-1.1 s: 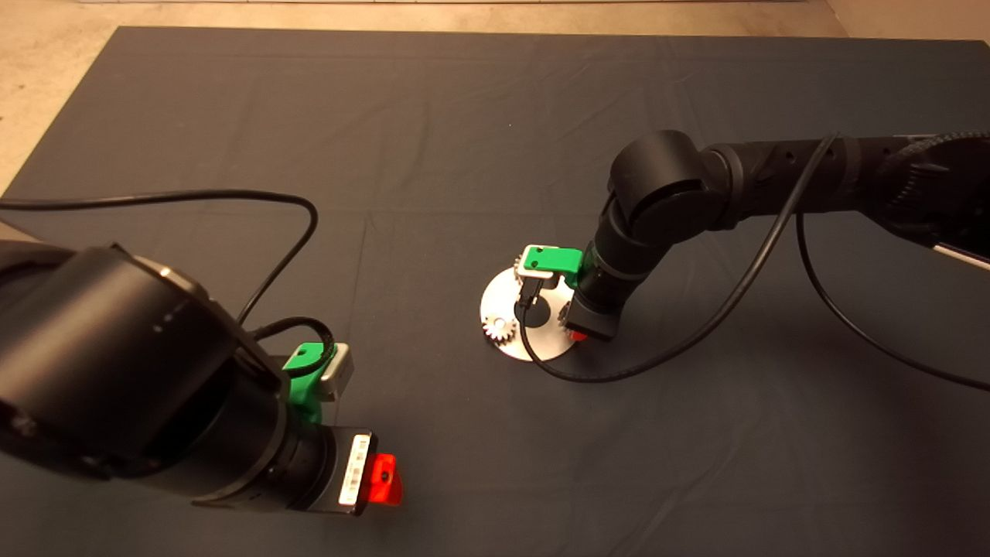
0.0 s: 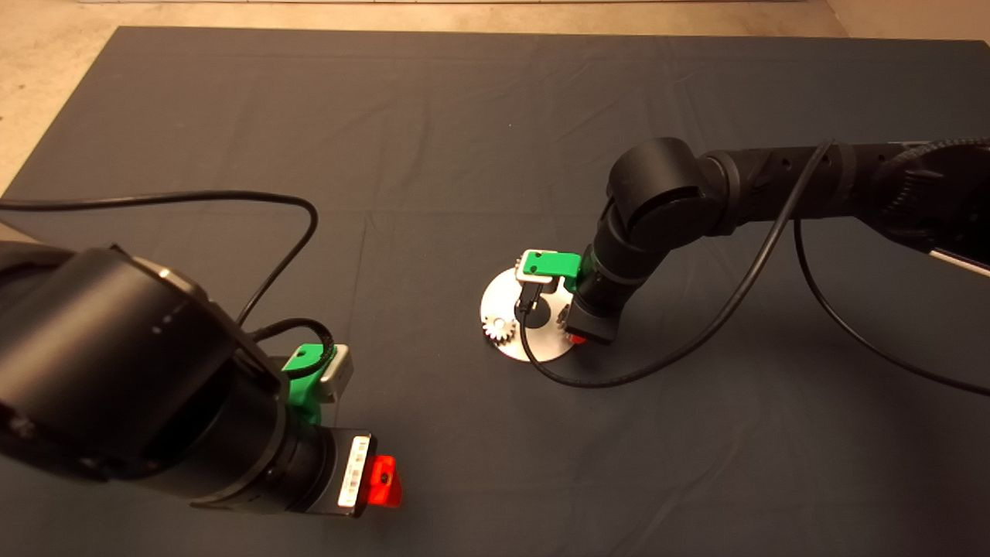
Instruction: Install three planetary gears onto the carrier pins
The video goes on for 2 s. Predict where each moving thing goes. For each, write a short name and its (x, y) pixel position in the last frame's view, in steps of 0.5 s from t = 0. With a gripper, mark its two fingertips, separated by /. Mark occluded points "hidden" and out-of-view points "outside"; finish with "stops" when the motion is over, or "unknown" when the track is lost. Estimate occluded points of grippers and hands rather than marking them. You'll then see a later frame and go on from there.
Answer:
robot's right gripper: (575, 337)/(582, 313) (575, 340)/(582, 311) (595, 347)/(602, 308) (729, 351)/(753, 313) (831, 466)/(888, 434)

